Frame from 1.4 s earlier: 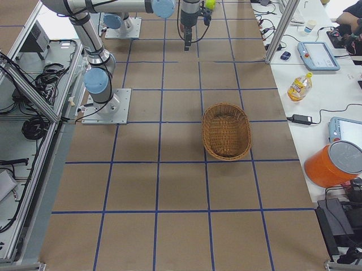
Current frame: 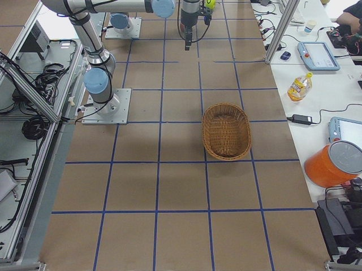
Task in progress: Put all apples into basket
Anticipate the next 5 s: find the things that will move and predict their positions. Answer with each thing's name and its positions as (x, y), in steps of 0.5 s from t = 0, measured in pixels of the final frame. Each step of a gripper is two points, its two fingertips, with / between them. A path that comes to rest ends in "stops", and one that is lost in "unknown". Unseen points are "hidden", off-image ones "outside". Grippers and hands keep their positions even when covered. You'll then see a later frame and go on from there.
red-yellow apple: (186, 27) hidden hidden hidden hidden hidden (191, 51) stops
robot's left gripper: (191, 8)/(191, 14) (188, 15)/(188, 21) (185, 20)/(184, 27) (187, 20)/(186, 26) (189, 29)/(191, 33) (189, 44)/(190, 49) (189, 47)/(191, 53) (200, 23)/(201, 29) (200, 4)/(199, 8) (201, 1)/(196, 5) (195, 5)/(190, 9)
robot's right gripper: (186, 38)/(187, 50) (186, 39)/(187, 50) (186, 39)/(187, 51) (187, 41)/(187, 53) (189, 43)/(189, 55) (191, 50)/(190, 61) (200, 50)/(199, 61) (201, 44)/(200, 55) (200, 39)/(198, 49) (193, 39)/(189, 48) (192, 43)/(188, 52)

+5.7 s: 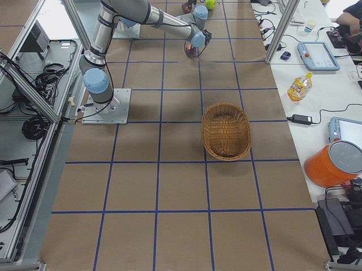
red-yellow apple: (191, 51) (193, 48) (199, 53) (207, 76) (215, 107) (220, 131) (221, 140) (221, 147) stops
dark red apple: (187, 7) (187, 7) hidden (187, 7) (187, 6) (189, 10) (195, 23) (199, 36) (197, 44) (196, 52) (196, 54)
robot's left gripper: (194, 5)/(189, 9) (192, 7)/(188, 11) (189, 8)/(185, 11) (188, 7)/(182, 10) (186, 7)/(180, 10) (190, 5)/(186, 8) (196, 18)/(194, 23) (197, 35)/(199, 40) (198, 45)/(200, 51) (194, 49)/(197, 55) (202, 35)/(205, 41)
robot's right gripper: (194, 46)/(191, 55) (197, 42)/(195, 50) (204, 49)/(202, 58) (211, 76)/(210, 86) (219, 106)/(220, 117) (223, 127)/(225, 138) (224, 138)/(225, 150) (225, 138)/(227, 153) (224, 122)/(225, 137) (221, 89)/(222, 103) (217, 66)/(219, 79)

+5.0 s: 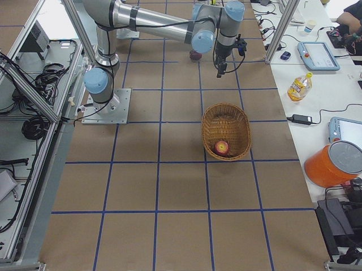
dark red apple: (196, 54) (196, 54) (196, 54) (196, 54) (196, 54) (196, 54) (198, 53) (201, 52) (210, 78) (218, 106) (220, 117)
robot's left gripper: (203, 33)/(206, 39) (202, 11)/(201, 17) (196, 5)/(194, 11) (194, 4)/(192, 9) (192, 5)/(189, 9) (192, 5)/(189, 10) (192, 7)/(189, 12) (192, 7)/(189, 12) (197, 3)/(194, 8) outside/(206, 1) outside
robot's right gripper: (217, 65)/(219, 77) (207, 43)/(210, 54) (203, 38)/(205, 49) (200, 41)/(201, 51) (197, 46)/(198, 55) (197, 48)/(197, 58) (198, 49)/(198, 57) (203, 48)/(203, 56) (213, 71)/(212, 81) (221, 102)/(223, 113) (225, 121)/(228, 132)

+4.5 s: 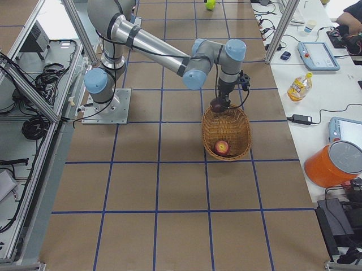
dark red apple: (218, 106) (220, 117) (222, 128) (221, 133) (218, 132) stops
green apple: (210, 4) (210, 4) (210, 4) (210, 4) (211, 3) (211, 2) hidden hidden hidden hidden (205, 54)
robot's left gripper: outside/(206, 1) outside outside/(209, 1) outside/(209, 3) (211, 1)/(208, 7) (211, 1)/(209, 6) (212, 0)/(210, 5) (209, 15)/(209, 20) (207, 33)/(209, 39) (205, 47)/(207, 53) (205, 45)/(208, 51)
robot's right gripper: (221, 102)/(223, 113) (225, 121)/(228, 132) (224, 124)/(227, 135) (223, 122)/(226, 136) (220, 104)/(223, 118) (217, 79)/(220, 92) (216, 73)/(218, 86) (215, 67)/(217, 80) (214, 63)/(216, 76) (213, 61)/(214, 73) (212, 56)/(212, 68)

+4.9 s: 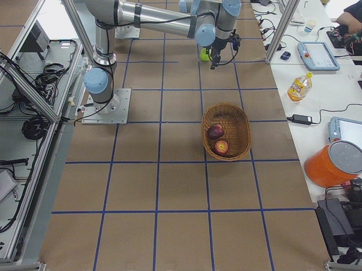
green apple: (205, 54) (205, 54) (205, 54) (205, 54) (205, 54) (205, 54) (205, 54) (208, 51) (212, 67) (215, 85) (219, 101)
robot's left gripper: (204, 47)/(207, 53) (210, 26)/(214, 31) (202, 7)/(204, 12) outside outside outside outside outside outside stops
robot's right gripper: (212, 57)/(212, 69) (210, 52)/(210, 63) (208, 43)/(206, 53) (208, 42)/(205, 51) (208, 44)/(204, 53) (206, 48)/(203, 57) (207, 51)/(204, 59) (209, 48)/(206, 57) (213, 55)/(210, 65) (216, 78)/(215, 90) (220, 98)/(220, 109)

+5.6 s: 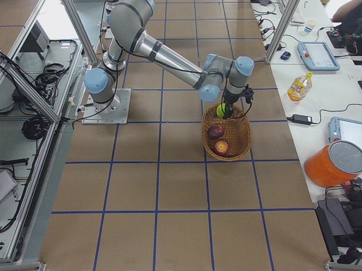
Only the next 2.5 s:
robot's right gripper: (224, 107)/(225, 118) (222, 102)/(223, 115) (214, 72)/(215, 85) (197, 39)/(198, 51) (192, 37)/(193, 48) (192, 40)/(191, 51)

